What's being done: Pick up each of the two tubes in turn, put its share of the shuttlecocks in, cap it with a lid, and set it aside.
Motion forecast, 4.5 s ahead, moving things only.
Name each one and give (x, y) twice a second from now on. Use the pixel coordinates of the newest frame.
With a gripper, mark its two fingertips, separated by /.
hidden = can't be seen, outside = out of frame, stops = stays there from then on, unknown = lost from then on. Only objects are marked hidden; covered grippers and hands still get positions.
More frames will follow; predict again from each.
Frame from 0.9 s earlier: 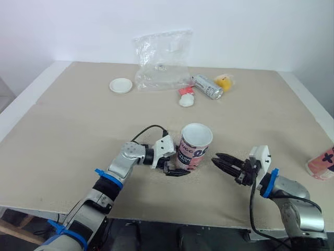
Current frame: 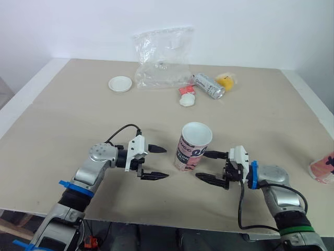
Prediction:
pink shuttlecock tube with white lid: (193, 146) (192, 147) (191, 148) (190, 148) (190, 149) (271, 138) (297, 141) (304, 145) (303, 147) (299, 145)
left gripper: (169, 175)/(167, 151) (165, 180)/(162, 155) (163, 181)/(160, 156) (163, 181)/(160, 156) (163, 181)/(159, 156) (171, 179)/(167, 154) (175, 178)/(170, 153) stops
right gripper: (195, 175)/(199, 153) (187, 174)/(191, 152) (177, 172)/(183, 152) (173, 170)/(181, 151) (171, 168)/(180, 151) (239, 143)/(259, 138) (265, 145)/(286, 143) (269, 148)/(291, 147) (270, 160)/(292, 160) (250, 177)/(270, 167)

